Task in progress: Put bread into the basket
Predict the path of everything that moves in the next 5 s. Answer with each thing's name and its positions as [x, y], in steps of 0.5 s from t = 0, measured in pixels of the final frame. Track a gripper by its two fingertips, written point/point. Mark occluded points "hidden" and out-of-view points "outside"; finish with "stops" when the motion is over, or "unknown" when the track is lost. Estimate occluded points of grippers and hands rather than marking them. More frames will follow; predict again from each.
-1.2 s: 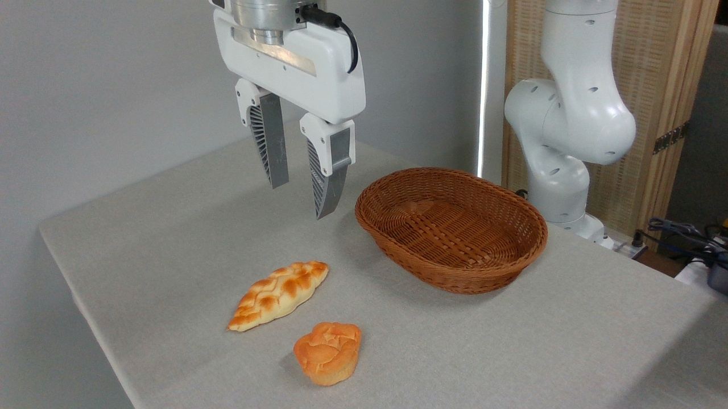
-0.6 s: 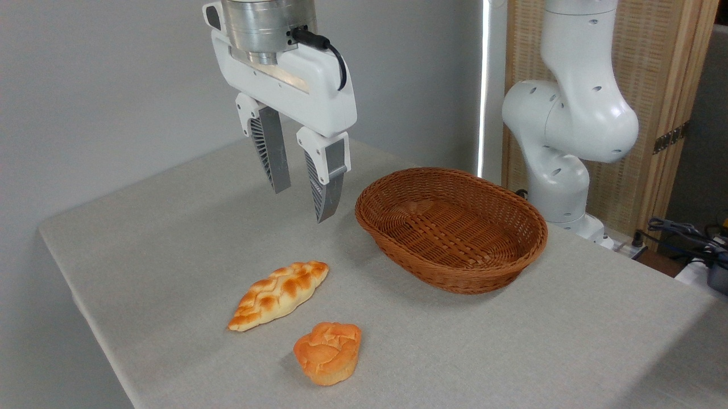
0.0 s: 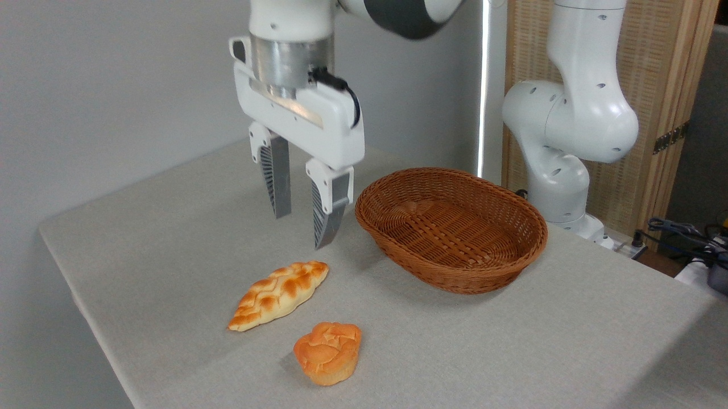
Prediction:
long braided bread: [279, 295] [279, 295] [279, 295] [279, 295] [280, 289] [318, 237] [386, 198] [414, 197] [430, 210] [446, 225] [446, 226]
white gripper with gray fingers: [283, 216]/[323, 247] [276, 242]/[313, 273] [269, 269]/[302, 300] [271, 278]/[298, 307] [275, 275]/[294, 293] [313, 224]/[328, 237] [380, 187]/[392, 200] [409, 190]/[423, 202] [412, 185]/[434, 204] [411, 177]/[441, 206] [361, 159]/[395, 190]

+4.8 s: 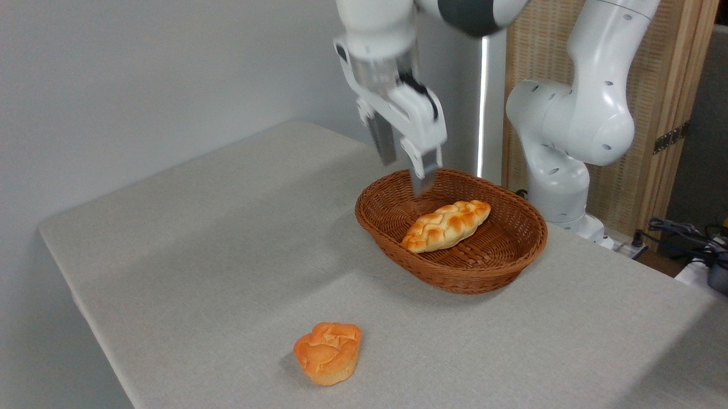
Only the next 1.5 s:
white gripper with gray fingers: [389, 162]/[423, 194] [318, 153]/[354, 184] [278, 173]/[315, 200] [283, 180]/[323, 207]

